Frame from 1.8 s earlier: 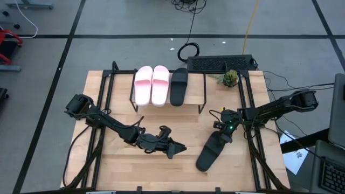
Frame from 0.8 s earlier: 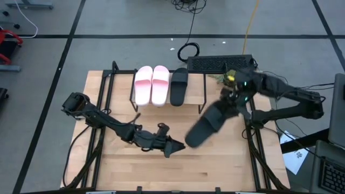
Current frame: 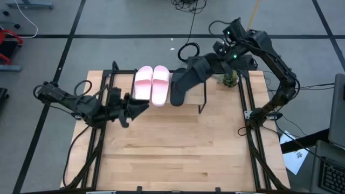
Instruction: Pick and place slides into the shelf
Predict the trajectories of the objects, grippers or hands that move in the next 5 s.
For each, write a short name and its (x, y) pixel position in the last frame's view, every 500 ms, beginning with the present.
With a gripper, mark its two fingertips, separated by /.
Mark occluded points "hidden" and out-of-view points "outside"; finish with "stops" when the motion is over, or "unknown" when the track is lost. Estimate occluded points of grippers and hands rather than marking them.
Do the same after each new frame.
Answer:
black slide sandal: (197, 73) (197, 71) (194, 72) (197, 84) (190, 101) (186, 113) (181, 112) (176, 112) (174, 111) stops
robot's left gripper: (150, 101)/(150, 105) (157, 91)/(158, 93) (167, 90)/(167, 91) (168, 88)/(168, 89) (169, 94)/(168, 97) (168, 97)/(169, 102) (167, 94)/(168, 101) (169, 95)/(171, 102) (169, 97)/(171, 104) (166, 99)/(169, 106) (165, 94)/(168, 101)
robot's right gripper: (206, 73)/(206, 73) (206, 71)/(206, 71) (204, 73)/(204, 73) (208, 83)/(208, 83) (200, 97)/(200, 97) (195, 108)/(195, 108) (190, 107)/(190, 107) (185, 106)/(185, 106) (184, 105)/(184, 105) stops

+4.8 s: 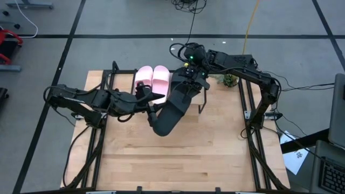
black slide sandal: (172, 108) (172, 110) (170, 107) (169, 105) (165, 106) (161, 99) (173, 94) (193, 86) (202, 80) (199, 79) (197, 80)
robot's left gripper: (165, 96)/(168, 102) (168, 94)/(171, 100) (171, 93)/(171, 94) (169, 92)/(169, 92) (167, 91)/(167, 91) (158, 84)/(158, 84) (167, 79)/(167, 79) (189, 74)/(189, 74) (193, 71)/(193, 71) (191, 69)/(191, 69) (188, 70)/(188, 70)
robot's right gripper: (183, 102)/(183, 102) (181, 105)/(181, 105) (181, 105)/(181, 105) (182, 96)/(180, 96) (182, 89)/(180, 89) (184, 74)/(183, 74) (198, 43)/(196, 44) (218, 20)/(216, 21) stops

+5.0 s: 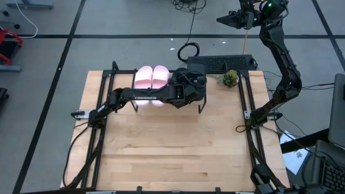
black slide sandal: (197, 80) (196, 81) (196, 84) (195, 85) (194, 85) (194, 85) (195, 85) (195, 86) stops
robot's left gripper: (188, 70)/(188, 70) (189, 72)/(189, 72) (188, 75)/(188, 75) (186, 76)/(186, 76) (185, 74)/(185, 74) (185, 74)/(185, 74) (188, 74)/(188, 74) (188, 77)/(188, 77) (189, 79)/(189, 79) (189, 80)/(192, 80) (189, 78)/(195, 80)

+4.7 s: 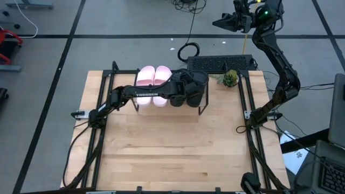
black slide sandal: (196, 88) (196, 88) (196, 88) (198, 88) (199, 88) (200, 89) (200, 89) (200, 91) stops
robot's left gripper: (188, 79)/(193, 80) (189, 78)/(195, 80) (189, 77)/(195, 79) (190, 79)/(196, 81) (192, 80)/(198, 83) (192, 80)/(203, 84) (192, 80)/(203, 85) (193, 81)/(204, 86) (192, 81)/(203, 87) (192, 81)/(203, 87) (190, 77)/(201, 83)

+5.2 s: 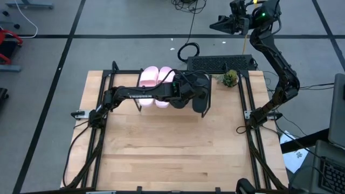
robot's left gripper: (190, 77)/(202, 83) (174, 63)/(187, 70) (135, 57)/(149, 63) (127, 67)/(132, 71) (124, 82)/(124, 82) (136, 107)/(136, 107) (138, 102)/(138, 102) (130, 102)/(130, 102) (130, 103)/(130, 103) (125, 99)/(125, 99) (124, 98)/(124, 98)
robot's right gripper: (213, 27)/(210, 27) (214, 27)/(211, 26) (217, 27)/(214, 26) (222, 33)/(222, 33) (231, 55)/(231, 54) (224, 76)/(224, 76) (219, 79)/(219, 79) (228, 84)/(228, 84) (219, 83)/(219, 83) (227, 91)/(227, 91) (220, 100)/(220, 100)

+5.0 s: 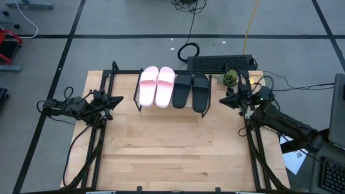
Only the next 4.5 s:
robot's left gripper: (124, 98)/(124, 98) (125, 98)/(125, 98) (126, 103)/(126, 103) (129, 104)/(129, 104) (132, 105)/(132, 105) stops
robot's right gripper: (220, 100)/(220, 100) (211, 104)/(211, 104) (211, 109)/(211, 109) (212, 108)/(212, 108) (217, 102)/(217, 102) (220, 102)/(220, 102) (217, 103)/(217, 103) stops

